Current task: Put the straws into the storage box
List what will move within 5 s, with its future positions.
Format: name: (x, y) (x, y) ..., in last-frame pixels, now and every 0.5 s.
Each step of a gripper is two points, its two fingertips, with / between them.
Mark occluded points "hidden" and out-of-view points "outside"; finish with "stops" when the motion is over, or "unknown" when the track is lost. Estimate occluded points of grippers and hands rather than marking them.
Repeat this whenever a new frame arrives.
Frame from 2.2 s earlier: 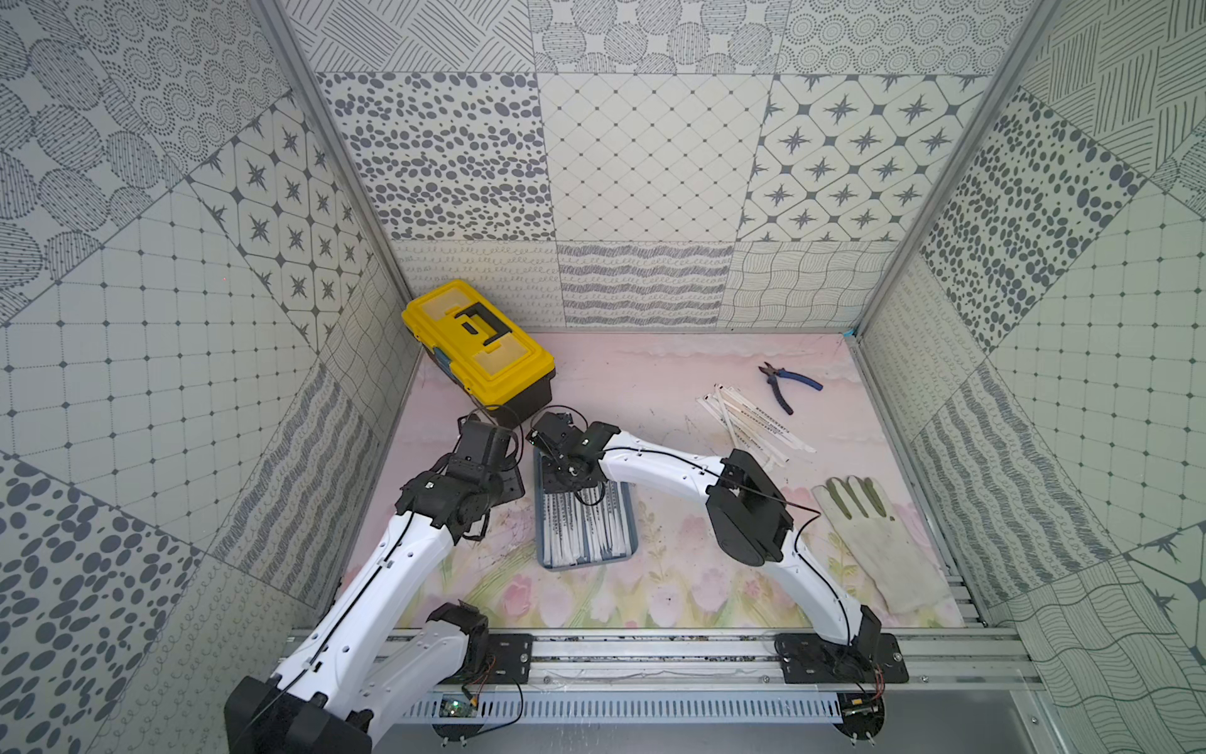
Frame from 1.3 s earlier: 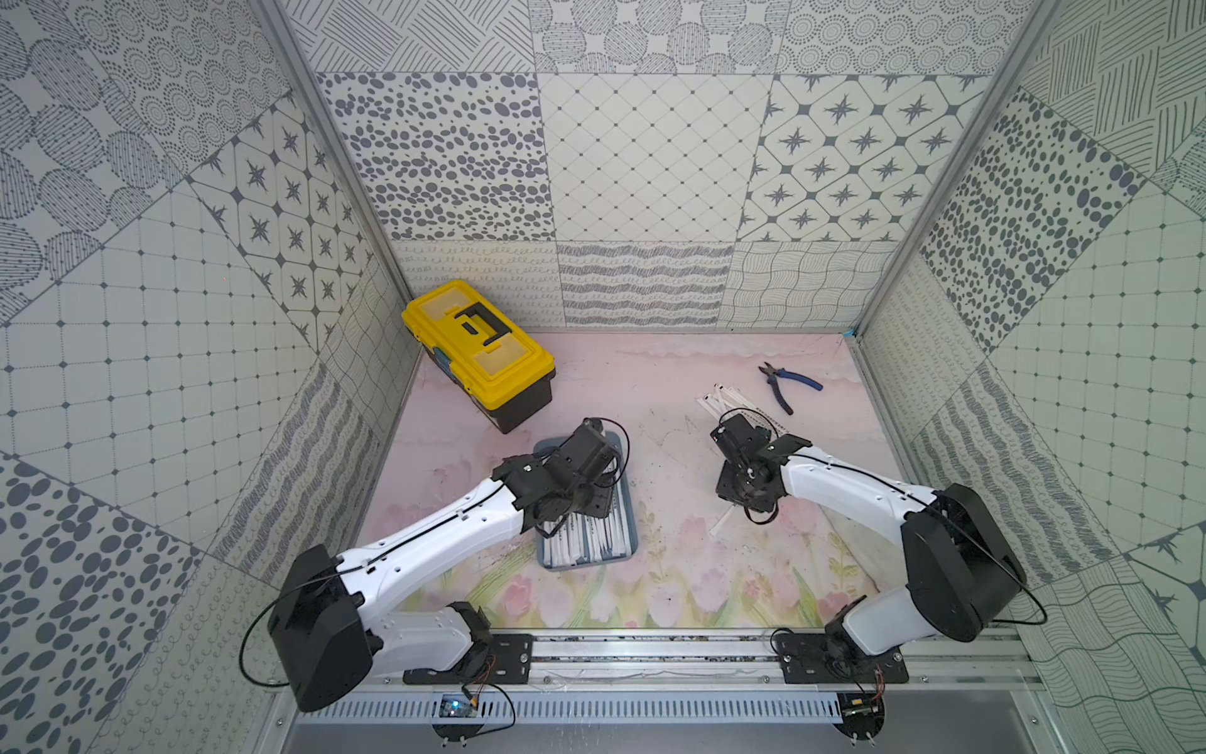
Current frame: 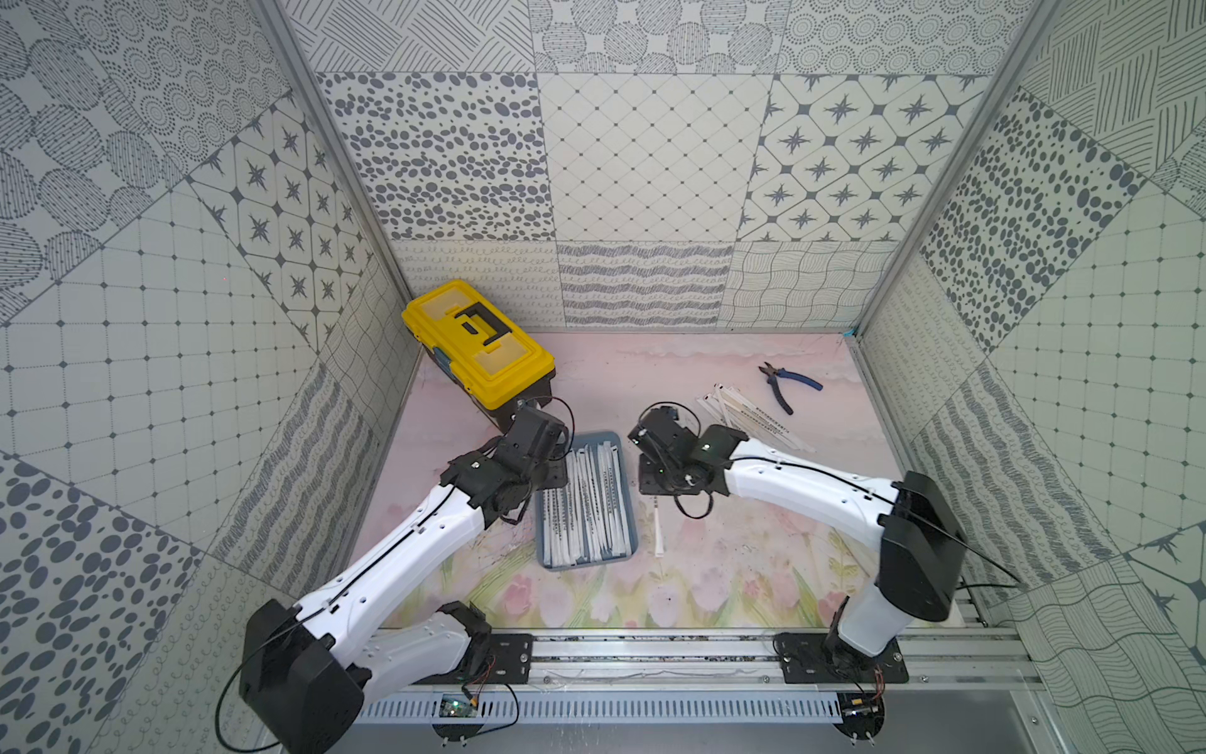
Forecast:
paper-wrapped straw: (656, 505) (577, 505) (588, 505) stops
paper-wrapped straw: (733, 428) (733, 428) (733, 428) (733, 428) (726, 442) (708, 476) (701, 490) (660, 493) (602, 500) (590, 503) (590, 503)
paper-wrapped straw: (729, 426) (729, 426) (729, 426) (729, 426) (718, 441) (688, 477) (676, 492) stops
left gripper: (543, 479)/(560, 483) (505, 496)/(520, 494) (505, 496)/(520, 494) (583, 496)/(598, 497) (623, 496)/(638, 500) (607, 496)/(622, 500) (585, 496)/(600, 500) (552, 494)/(567, 496) (519, 494)/(534, 494) (532, 499)/(547, 499) (564, 502)/(579, 504)
right gripper: (650, 488)/(658, 488) (563, 488)/(571, 488) (575, 494)/(590, 494) (669, 453)/(682, 454) (716, 443)/(728, 444) (693, 481)/(707, 480) (689, 486)/(700, 485) (652, 480)/(660, 480) (591, 490)/(601, 489) (595, 497)/(610, 496) (632, 490)/(647, 489)

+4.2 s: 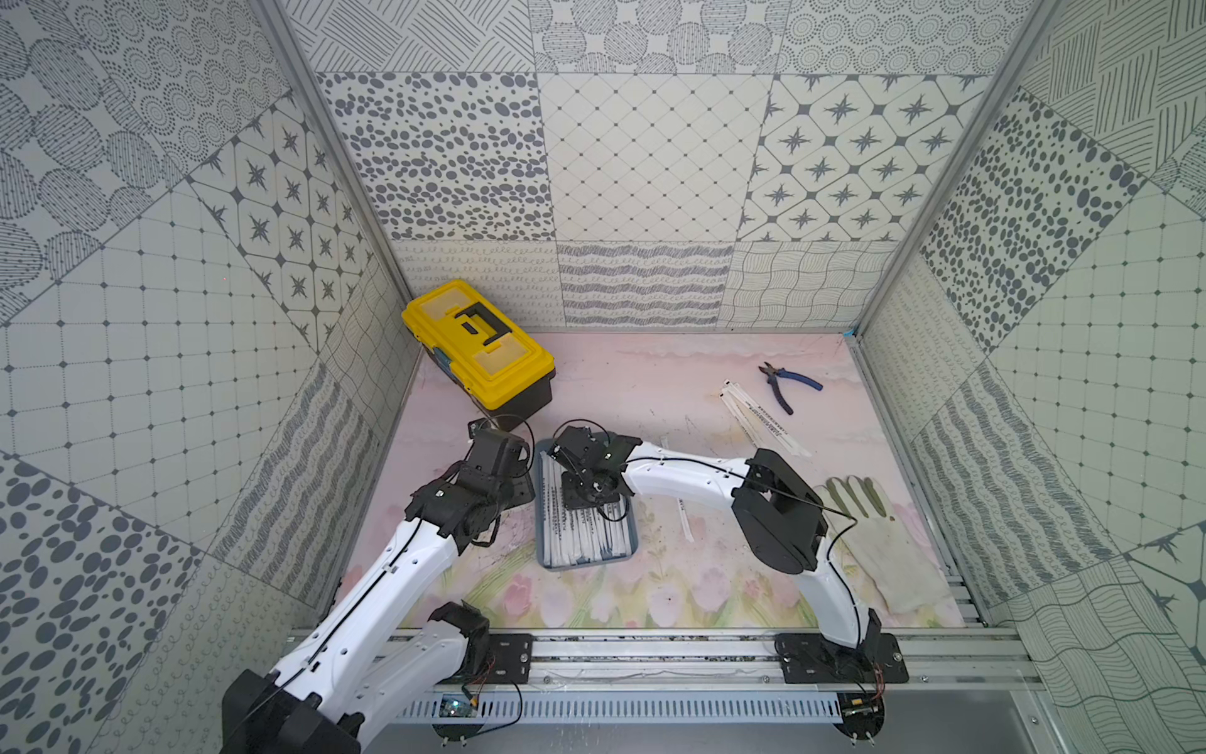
paper-wrapped straw: (676, 492) (678, 493) (679, 493) (677, 494) (585, 502) (574, 505) stops
paper-wrapped straw: (746, 430) (746, 430) (746, 430) (746, 430) (746, 430) (746, 430) (746, 430) (750, 432) (737, 441) (726, 459) (715, 476)
left gripper: (513, 498)/(528, 496) (544, 501)/(559, 501) (576, 503)/(591, 506) (590, 501)/(605, 505) (516, 485)/(531, 484) (505, 489)/(520, 487) (541, 488)/(556, 490) (652, 498)/(667, 501) (654, 505)/(669, 509) (639, 504)/(655, 508) (625, 503)/(640, 506)
right gripper: (573, 501)/(588, 500) (610, 494)/(625, 493) (647, 487)/(662, 486) (669, 481)/(680, 481) (576, 490)/(584, 490) (562, 492)/(575, 492) (656, 445)/(671, 447) (739, 424)/(752, 426) (729, 432)/(737, 432) (715, 448)/(723, 447) (702, 464)/(709, 463)

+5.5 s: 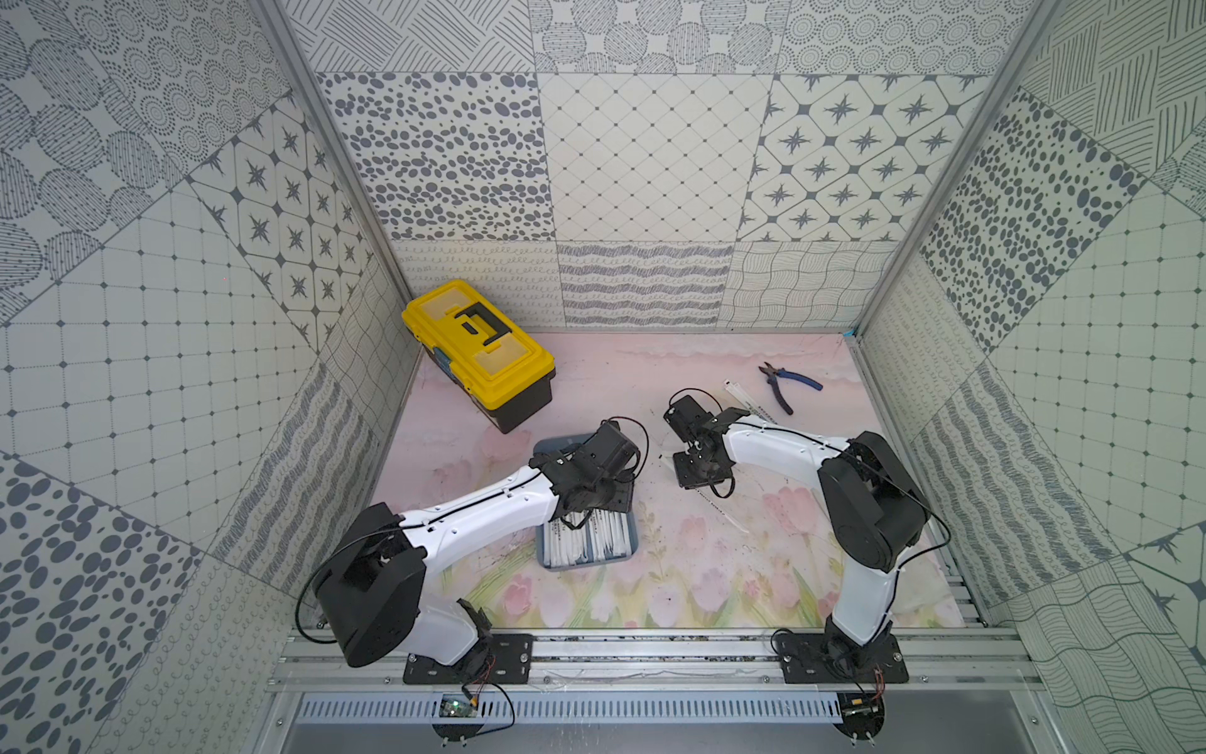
paper-wrapped straw: (705, 494) (688, 500) (641, 500) (605, 499) stops
paper-wrapped straw: (759, 424) (759, 424) (759, 424) (759, 424) (743, 438) (708, 467) (683, 489) (664, 503) (663, 505) (662, 505) (614, 499)
left gripper: (610, 501)/(626, 505) (599, 497)/(614, 500) (562, 489)/(578, 491) (530, 486)/(546, 486) (560, 491)/(575, 493) (611, 497)/(626, 501) (614, 501)/(629, 505) (581, 496)/(596, 500) (573, 496)/(588, 500) (570, 494)/(585, 498) (549, 492)/(565, 494)
right gripper: (688, 481)/(695, 479) (675, 483)/(682, 481) (630, 482)/(638, 481) (596, 481)/(608, 481) (644, 465)/(657, 465) (700, 454)/(710, 453) (673, 488)/(683, 486) (654, 480)/(667, 478) (645, 487)/(657, 485) (648, 490)/(656, 488) (607, 482)/(615, 482)

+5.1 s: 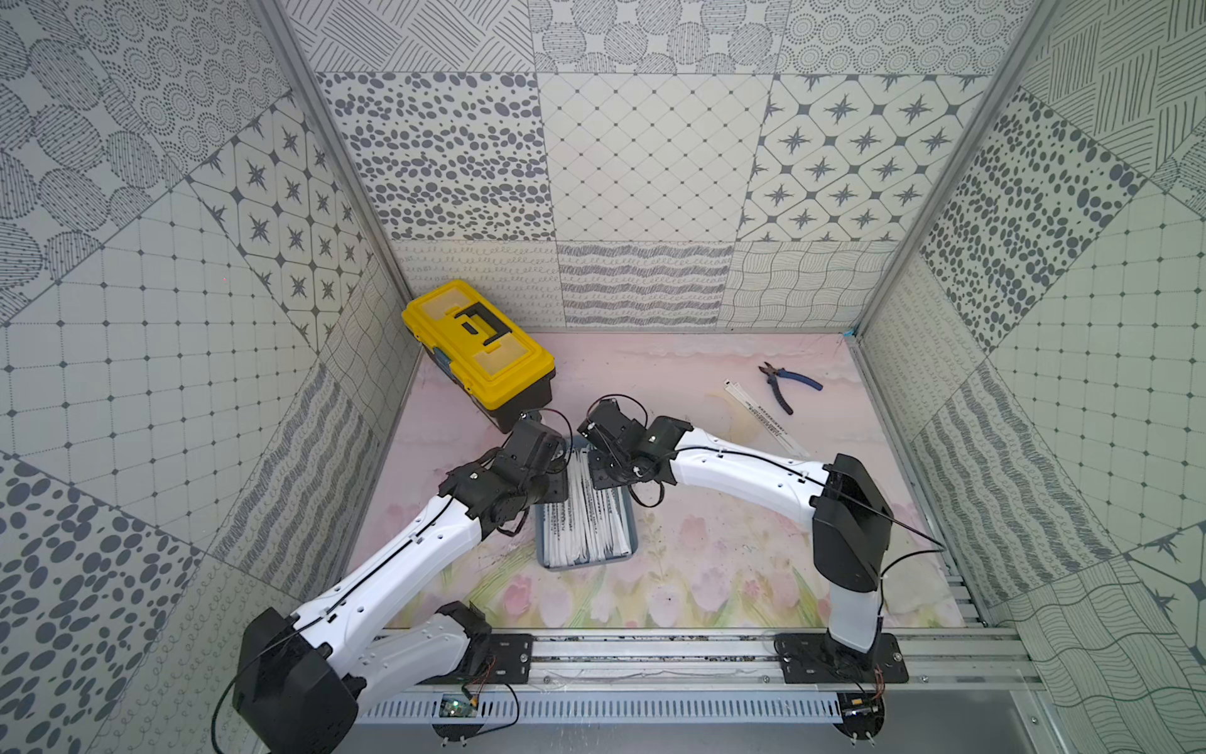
paper-wrapped straw: (765, 420) (765, 420) (765, 420) (765, 420) (765, 420) (760, 427) (698, 489) (692, 494) (690, 492) (675, 489) (614, 496)
paper-wrapped straw: (765, 418) (765, 418) (765, 418) (765, 418) (765, 418) (760, 425) (703, 491) stops
paper-wrapped straw: (771, 422) (771, 422) (771, 422) (771, 422) (771, 422) (767, 431) (707, 493) stops
left gripper: (546, 492)/(562, 494) (543, 498)/(558, 500) (545, 498)/(560, 500) (600, 496)/(615, 500) (630, 506)/(645, 510) (626, 507)/(641, 511) (612, 502)/(627, 506) (606, 504)/(621, 508) (601, 504)/(617, 508) (584, 495)/(599, 499) (555, 489)/(570, 491)
right gripper: (601, 481)/(609, 481) (594, 483)/(603, 481) (592, 483)/(607, 481) (719, 420)/(734, 424) (755, 402)/(768, 409) (752, 416)/(760, 421) (696, 476)/(705, 477) (683, 475)/(695, 473) (680, 472)/(690, 471) (667, 468)/(675, 468) (608, 476)/(616, 476)

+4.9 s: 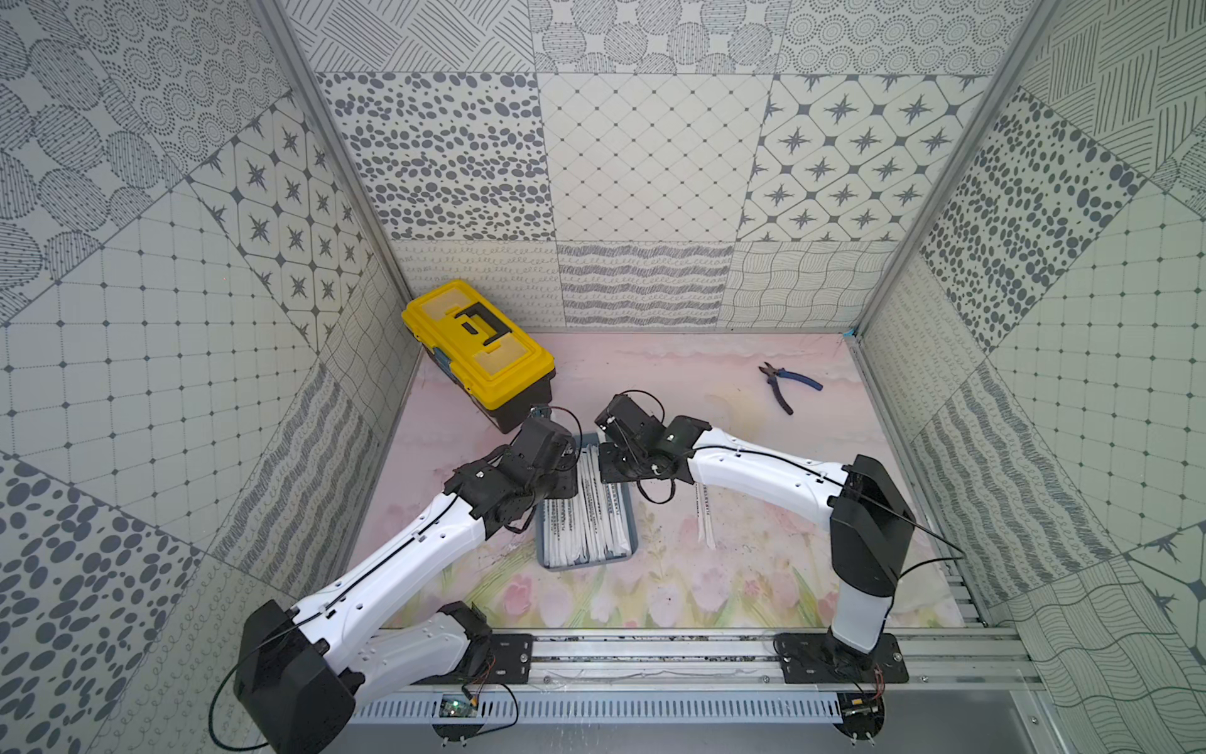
paper-wrapped straw: (699, 496) (699, 496) (699, 496) (699, 496) (697, 496) (678, 497) (641, 498) (620, 500) stops
left gripper: (556, 488)/(571, 490) (552, 496)/(567, 498) (560, 483)/(575, 484) (615, 502)/(630, 506) (633, 510)/(648, 514) (615, 511)/(630, 515) (577, 512)/(592, 515) (555, 513)/(570, 515) (586, 506)/(601, 509) (623, 510)/(638, 514) (631, 515)/(646, 519)
right gripper: (609, 475)/(616, 475) (601, 484)/(616, 483) (665, 460)/(680, 462) (682, 476)/(697, 476) (689, 482)/(700, 482) (673, 483)/(680, 483) (636, 485)/(644, 485) (616, 488)/(627, 488) (674, 481)/(689, 483) (704, 485)/(719, 487) (700, 491)/(711, 491)

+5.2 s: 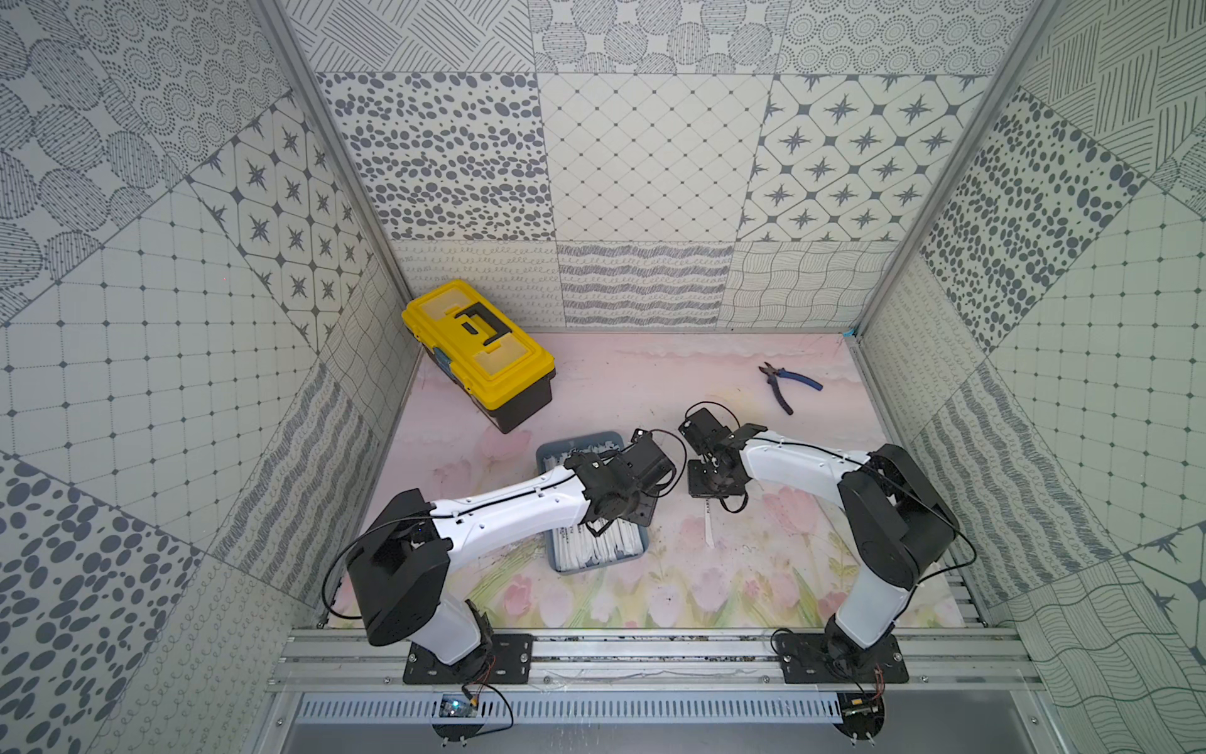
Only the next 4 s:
paper-wrapped straw: (707, 500) (639, 486) (598, 500) stops
left gripper: (629, 515)/(644, 518) (561, 498)/(576, 501) (522, 506)/(537, 508) (519, 508)/(534, 510) (499, 502)/(522, 503) (475, 484)/(526, 483) (482, 461)/(536, 459) (467, 447)/(528, 437) (467, 447)/(528, 437)
right gripper: (701, 490)/(709, 490) (633, 478)/(640, 477) (590, 491)/(600, 489) (619, 483)/(634, 483) (746, 439)/(768, 443) (782, 434)/(832, 433) (780, 423)/(836, 425) (771, 426)/(831, 428) (771, 426)/(831, 428)

